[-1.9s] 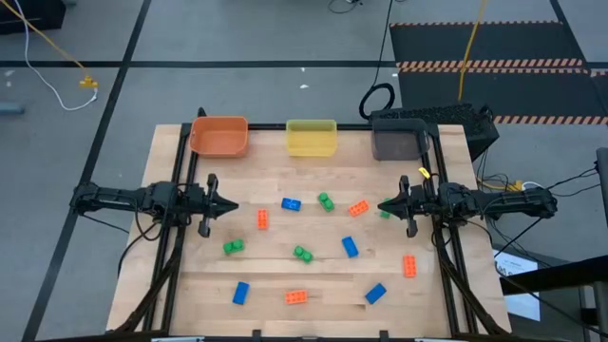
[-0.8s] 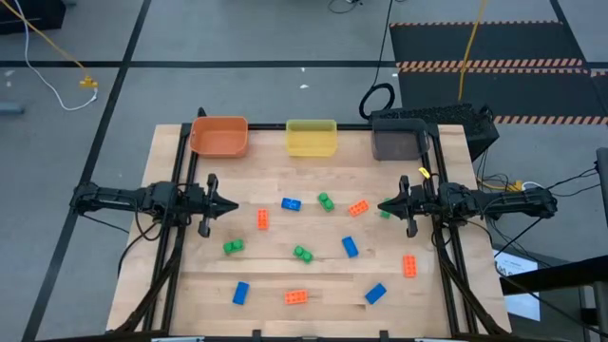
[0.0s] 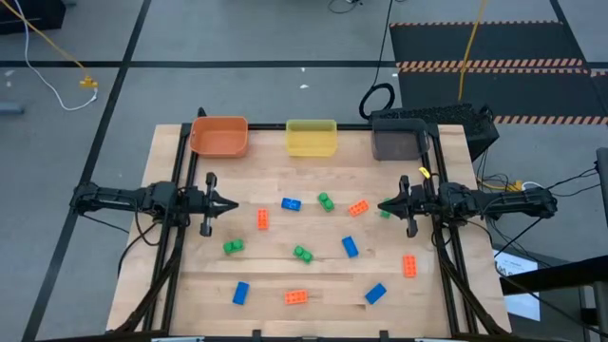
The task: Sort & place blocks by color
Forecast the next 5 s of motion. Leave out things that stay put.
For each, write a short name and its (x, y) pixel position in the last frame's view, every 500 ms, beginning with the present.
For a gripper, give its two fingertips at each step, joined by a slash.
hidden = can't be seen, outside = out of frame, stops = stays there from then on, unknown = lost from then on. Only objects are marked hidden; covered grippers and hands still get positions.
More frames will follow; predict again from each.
green block: (387, 208) (387, 208) (387, 208) (387, 208) hidden hidden (387, 208) hidden (397, 209) (387, 193) (354, 156)
robot's left gripper: (239, 205)/(239, 206) (232, 197)/(232, 198) (212, 183)/(212, 184) (246, 171)/(246, 173) (276, 191)/(276, 193) (284, 175)/(289, 191) (286, 164)/(295, 184) stops
robot's right gripper: (378, 207)/(378, 207) (379, 198)/(379, 198) (389, 181)/(389, 179) (378, 177)/(382, 164) (369, 195)/(372, 183) (382, 204)/(390, 189) (386, 205)/(398, 194) (386, 207)/(397, 196) (393, 209)/(402, 199) (375, 202)/(378, 197) (335, 157)/(338, 150)

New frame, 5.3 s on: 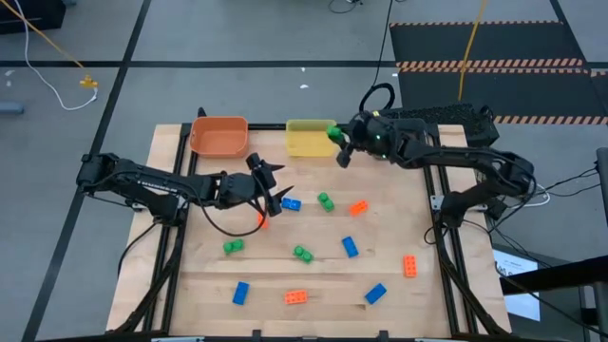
green block: (334, 133) (324, 127) (321, 129) (318, 137) stops
orange block: (358, 208) (358, 208) (358, 208) (358, 208) (358, 208) (358, 208) (358, 207) (357, 203) (368, 184) (379, 165) (389, 145)
robot's right gripper: (328, 135)/(332, 129) (315, 128)/(318, 123) (317, 128)/(324, 118) (321, 142)/(328, 128) (353, 190)/(353, 174) (364, 209)/(362, 194) (359, 214)/(358, 199) (359, 205)/(358, 199) (373, 152)/(376, 146) (397, 137)/(402, 133) (394, 137)/(405, 127)

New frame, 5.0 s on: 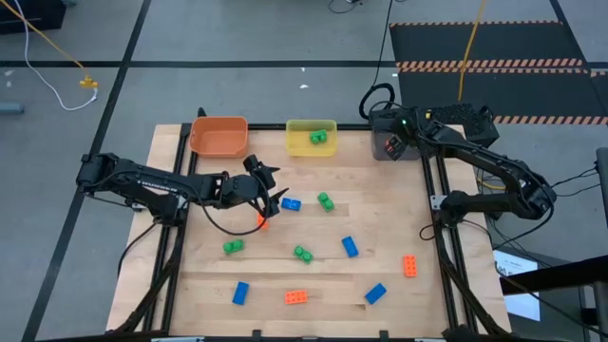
blue block: (291, 204) (291, 204) (291, 204) (291, 205) (292, 206) hidden hidden hidden (226, 137) (226, 141) hidden
robot's left gripper: (281, 169)/(289, 188) (282, 171)/(289, 190) (288, 185)/(291, 204) (290, 194)/(291, 211) (288, 201)/(288, 211) (267, 178)/(270, 185) (228, 132)/(235, 137) (217, 127)/(225, 131) (214, 125)/(233, 134) (238, 146)/(252, 155) (252, 181)/(267, 192)
robot's right gripper: (394, 137)/(405, 127) (367, 149)/(375, 137) (357, 150)/(364, 136) (362, 145)/(370, 131) (366, 150)/(373, 136) (366, 146)/(373, 130) stops

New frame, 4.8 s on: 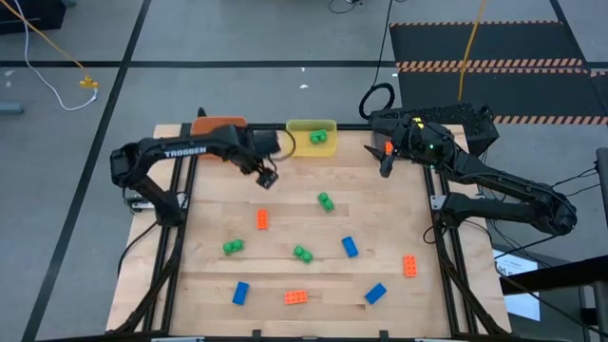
orange block: (262, 219) (262, 219) (262, 219) (262, 219) hidden (275, 208) (312, 190) (313, 196) (317, 201) stops
robot's left gripper: (251, 167)/(265, 179) (252, 195)/(268, 206) (254, 211)/(270, 220) (255, 216)/(270, 223) (249, 215)/(257, 220) (269, 207)/(274, 212) (311, 189)/(314, 196) (304, 200)/(306, 206) (311, 205)/(313, 211) stops
robot's right gripper: (365, 145)/(373, 130) (365, 146)/(373, 131) (365, 146)/(373, 131) (365, 146)/(373, 131) (365, 146)/(373, 131) (365, 146)/(373, 131) (356, 192)/(351, 173) (336, 208)/(330, 190) (325, 210)/(320, 192) (322, 211)/(317, 193) (318, 205)/(317, 200)

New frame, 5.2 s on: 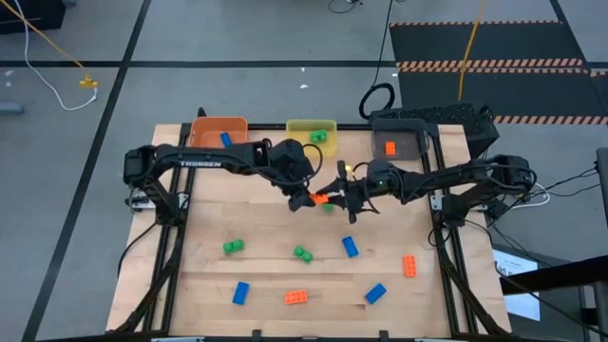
orange block: (318, 199) (342, 157) (376, 129) hidden hidden hidden hidden hidden hidden hidden hidden
green block: (326, 201) (326, 201) (326, 201) (326, 201) (326, 201) (326, 201) (326, 201) (327, 202) (331, 203) (339, 201) (341, 201)
robot's left gripper: (312, 199)/(315, 206) (294, 176)/(300, 185) (294, 169)/(301, 181) (305, 167)/(311, 179) (306, 167)/(312, 179) (316, 175)/(318, 188) (322, 185)/(322, 198) (326, 188)/(326, 200) (324, 194)/(324, 206) (328, 185)/(328, 198) (340, 188)/(338, 201)
robot's right gripper: (317, 196)/(316, 191) (335, 160)/(336, 155) (379, 129)/(382, 126) (393, 123)/(400, 118) (383, 125)/(394, 116) (375, 124)/(386, 114) stops

